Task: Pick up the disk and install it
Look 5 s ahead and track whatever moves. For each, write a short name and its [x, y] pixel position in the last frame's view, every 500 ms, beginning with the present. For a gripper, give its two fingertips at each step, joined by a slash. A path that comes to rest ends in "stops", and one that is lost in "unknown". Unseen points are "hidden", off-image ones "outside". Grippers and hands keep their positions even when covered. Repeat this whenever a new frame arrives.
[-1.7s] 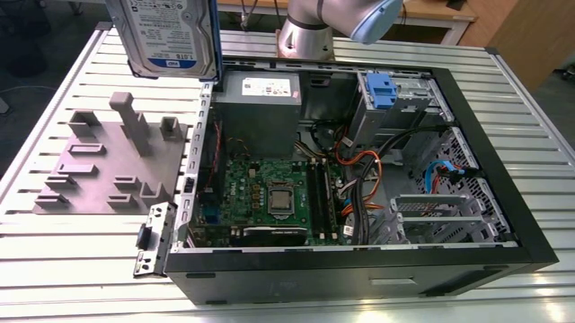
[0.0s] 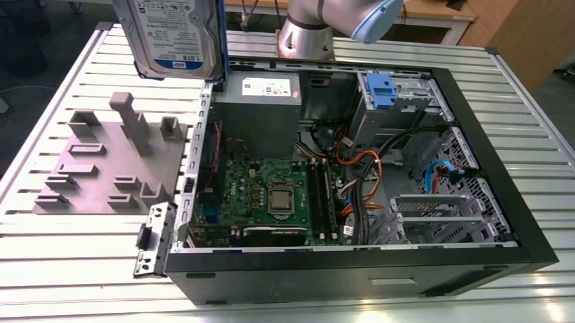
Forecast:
hard drive in blue caddy: [174, 20] [176, 23] [183, 24] [189, 25] [194, 25] [198, 25] [202, 26] [206, 26] [210, 26] [214, 29] [220, 31]

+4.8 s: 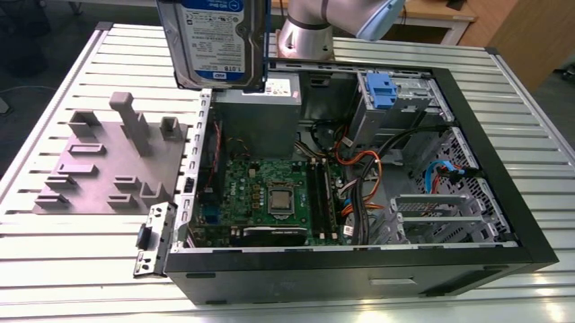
hard drive in blue caddy: [216, 30] [227, 32] [238, 33] [247, 34] [254, 35] [261, 38] [268, 39] [276, 39] [284, 40] [292, 41] [296, 42]
gripper: outside outside outside/[194, 1] outside/[206, 2] outside/[217, 3] outside/[221, 6] outside/[227, 8] outside/[238, 9] outside/[248, 10] outside/[257, 10] outside/[265, 12]

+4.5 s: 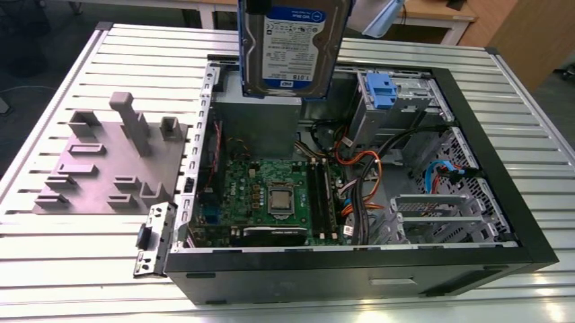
hard drive in blue caddy: [292, 41] [296, 42] [300, 43] [305, 44] [307, 45] [308, 46] [309, 46] [310, 47] [311, 49] stops
gripper: outside/[257, 10] outside/[265, 12] outside/[270, 14] outside/[272, 14] outside/[272, 14] outside/[275, 14] outside/[275, 14] [275, 1]/[275, 16] [275, 5]/[275, 21] stops

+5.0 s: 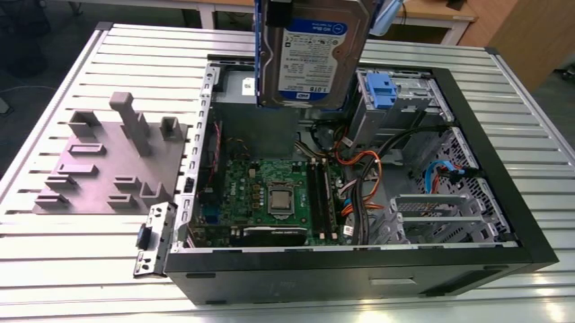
hard drive in blue caddy: [312, 53] [315, 57] [319, 62] [322, 66] [326, 71] [330, 73] [336, 74] [342, 75] [348, 76] stops
gripper: [276, 7]/[276, 23] [283, 8]/[283, 23] [285, 8]/[285, 23] [285, 12]/[285, 28] [286, 24]/[286, 41] [298, 28]/[299, 46] [308, 31]/[310, 48] [311, 31]/[313, 49] stops

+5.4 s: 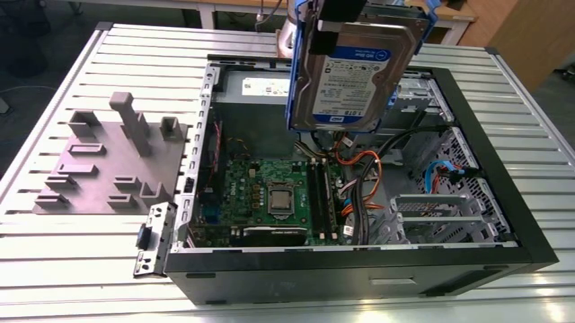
hard drive in blue caddy: [351, 77] [358, 85] [364, 92] [369, 98] [374, 103] [379, 109] [384, 115] [385, 117] [391, 122] [405, 131] [419, 140]
gripper: [316, 31]/[318, 49] [323, 36]/[326, 54] [328, 50]/[331, 70] [335, 65]/[338, 85] [347, 71]/[351, 92] [348, 71]/[352, 92] [348, 71]/[352, 92] [348, 72]/[352, 93] [350, 80]/[354, 102] [363, 91]/[368, 113] [386, 98]/[392, 120]

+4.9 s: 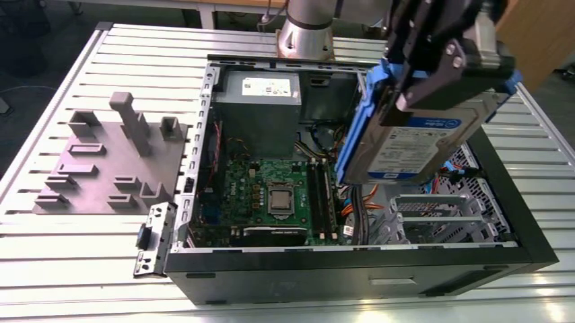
hard drive in blue caddy: [416, 138] [431, 146] [443, 156] [461, 163] [476, 168] [484, 170] [484, 171] [483, 172] stops
gripper: [381, 96]/[387, 119] [401, 104]/[409, 127] [412, 118]/[421, 141] [430, 128]/[439, 152] [448, 133]/[458, 156] [459, 136]/[469, 160] [460, 137]/[470, 160] [460, 137]/[470, 160] [461, 138]/[471, 161] [459, 140]/[469, 163] [456, 143]/[466, 166]

